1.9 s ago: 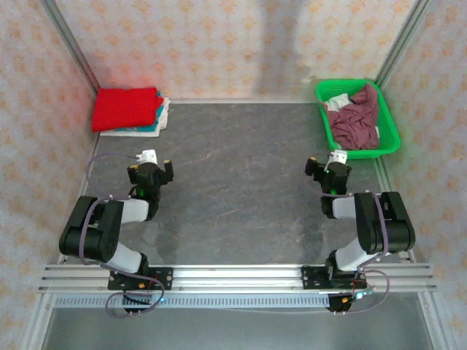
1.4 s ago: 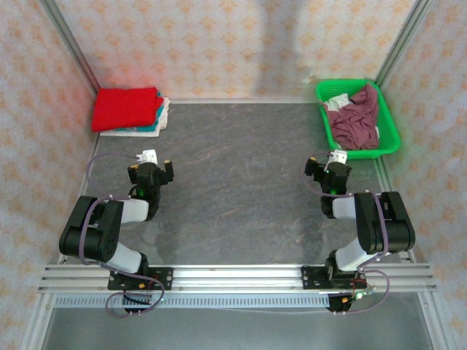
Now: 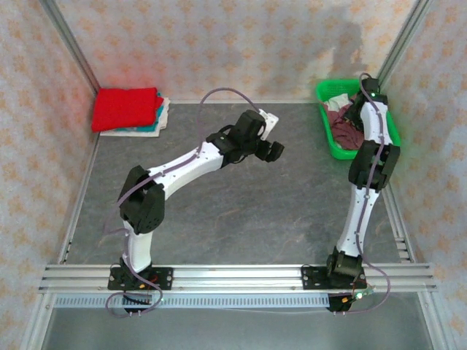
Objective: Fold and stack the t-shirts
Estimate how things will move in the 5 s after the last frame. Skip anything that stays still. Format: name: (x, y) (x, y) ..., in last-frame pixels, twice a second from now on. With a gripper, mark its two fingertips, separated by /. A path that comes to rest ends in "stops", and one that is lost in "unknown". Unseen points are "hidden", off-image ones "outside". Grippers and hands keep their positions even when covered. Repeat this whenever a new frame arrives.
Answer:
maroon t-shirt with star print: (355, 120) (354, 120) (347, 101) (293, 108) (253, 176) (254, 182) (252, 183) (250, 182) (239, 182) (232, 182) (224, 182)
robot's left gripper: (260, 135)/(279, 146) (252, 123)/(272, 135) (232, 106)/(253, 115) (199, 108)/(223, 116) (182, 155)/(202, 159) (199, 182)/(216, 188) (213, 186)/(216, 186) (202, 168)/(202, 168) (179, 160)/(179, 160) (167, 162)/(167, 162) (156, 164)/(156, 164)
robot's right gripper: (349, 120)/(363, 129) (358, 109)/(358, 109) (361, 54)/(361, 54) (316, 36)/(316, 36) (265, 106)/(277, 109) (270, 155)/(284, 160) (258, 203)/(271, 206) (240, 225)/(247, 224) (252, 209)/(252, 209) (245, 229)/(258, 223) (261, 224)/(261, 224)

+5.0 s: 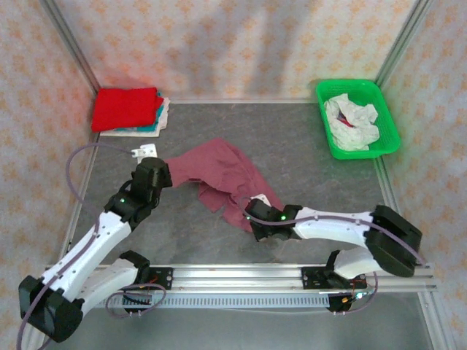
maroon t-shirt with star print: (224, 182) (207, 186) (197, 178) (224, 158) (227, 200) stops
robot's left gripper: (155, 164)/(155, 164) (124, 145)/(124, 145) (80, 110)/(80, 110) (152, 36)/(157, 37) (164, 94)/(190, 101) (178, 140)/(194, 142) (189, 129)/(204, 128) (197, 133)/(201, 133) (202, 133)/(202, 133) (216, 119)/(220, 118) (192, 133)/(204, 129)
robot's right gripper: (261, 224)/(261, 224) (272, 182)/(272, 182) (307, 141)/(307, 141) (310, 92)/(314, 92) (289, 107)/(305, 109) (274, 166)/(285, 167) (276, 169)/(286, 171) (281, 171)/(290, 172) (282, 170)/(291, 172) stops

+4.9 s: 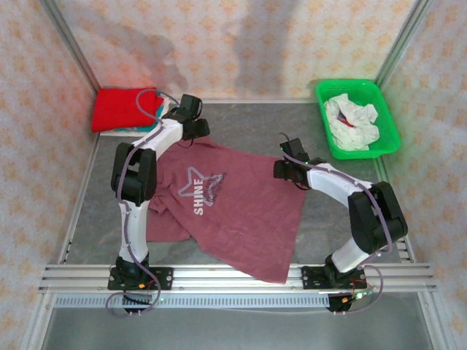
maroon t-shirt with star print: (226, 203) (226, 203) (226, 203) (227, 201) (226, 201) (231, 190) (235, 179) (237, 175) (237, 172) (237, 161) (236, 156)
robot's left gripper: (193, 133)/(204, 130) (194, 137)/(205, 134) (200, 136)/(200, 136) (216, 112)/(226, 109) (191, 126)/(201, 123) (181, 149)/(189, 147) (170, 146)/(180, 142) (170, 144)/(180, 141) (181, 142)/(189, 139) (189, 122)/(196, 119) (172, 129)/(184, 123)
robot's right gripper: (280, 170)/(294, 171) (280, 170)/(294, 171) (280, 170)/(294, 171) (279, 170)/(293, 171) (285, 171)/(296, 173) (286, 173)/(288, 173) (283, 146)/(284, 146) (280, 138)/(283, 140) (279, 142)/(281, 143) (276, 127)/(280, 129) (275, 123)/(285, 127)

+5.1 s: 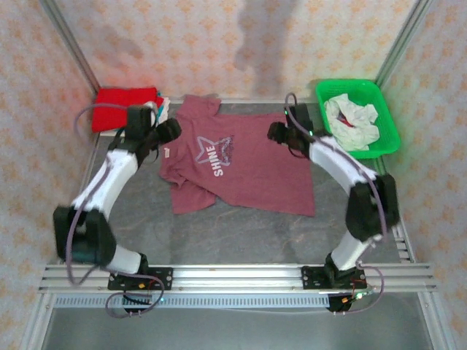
robot's left gripper: (163, 134)/(177, 127) (164, 204)/(179, 198) (170, 213)/(183, 210) (170, 213)/(180, 211) (170, 204)/(181, 201) (173, 205)/(180, 203) (176, 201)/(176, 200) (174, 206)/(174, 206) stops
robot's right gripper: (273, 132)/(285, 136) (261, 184)/(277, 181) (249, 191)/(265, 183) (250, 189)/(267, 181) (250, 188)/(267, 180) (251, 185)/(267, 178) (256, 182)/(275, 175) (304, 176)/(321, 187) (310, 202)/(323, 212) (305, 207)/(316, 216) (313, 216)/(314, 217)

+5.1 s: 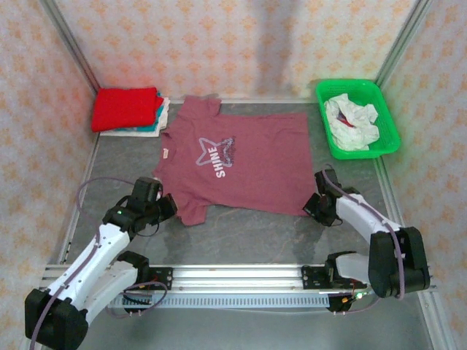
robot's left gripper: (174, 206)/(174, 206) (169, 206)/(169, 206) (166, 201)/(166, 201) (164, 181)/(164, 181) (165, 163)/(165, 163) (168, 156)/(168, 156) (169, 155)/(169, 155) (170, 153)/(170, 153) (172, 149)/(172, 149) (169, 134)/(181, 133) (175, 164)/(190, 162)
robot's right gripper: (313, 214)/(313, 215) (314, 207)/(314, 207) (317, 201)/(317, 201) (318, 181)/(318, 181) (315, 169)/(315, 169) (314, 168)/(314, 168) (314, 166)/(314, 166) (314, 166)/(314, 166) (312, 165)/(312, 165) (309, 146)/(316, 151) (289, 166)/(300, 168)

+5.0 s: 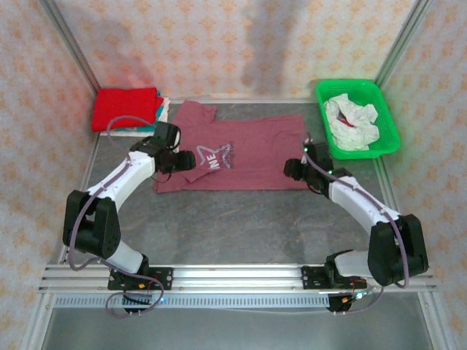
maroon t-shirt with star print: (233, 152) (233, 152) (233, 152) (233, 152) (234, 151) (234, 151) (234, 151) (234, 151) (234, 152) (233, 157) (232, 166)
robot's left gripper: (175, 165)/(191, 163) (183, 175)/(196, 172) (188, 168)/(192, 167) (192, 157)/(192, 157) (201, 146)/(201, 146) (186, 143)/(198, 142) (157, 180)/(166, 176) (152, 180)/(160, 174) (154, 166)/(164, 161) (173, 173)/(182, 170) (172, 189)/(180, 184)
robot's right gripper: (288, 167)/(299, 169) (274, 174)/(285, 173) (274, 172)/(286, 171) (274, 171)/(286, 171) (274, 171)/(286, 171) (274, 171)/(286, 171) (294, 171)/(299, 173) (299, 179)/(304, 182) (296, 178)/(303, 182) (286, 176)/(293, 179) (288, 190)/(295, 194)

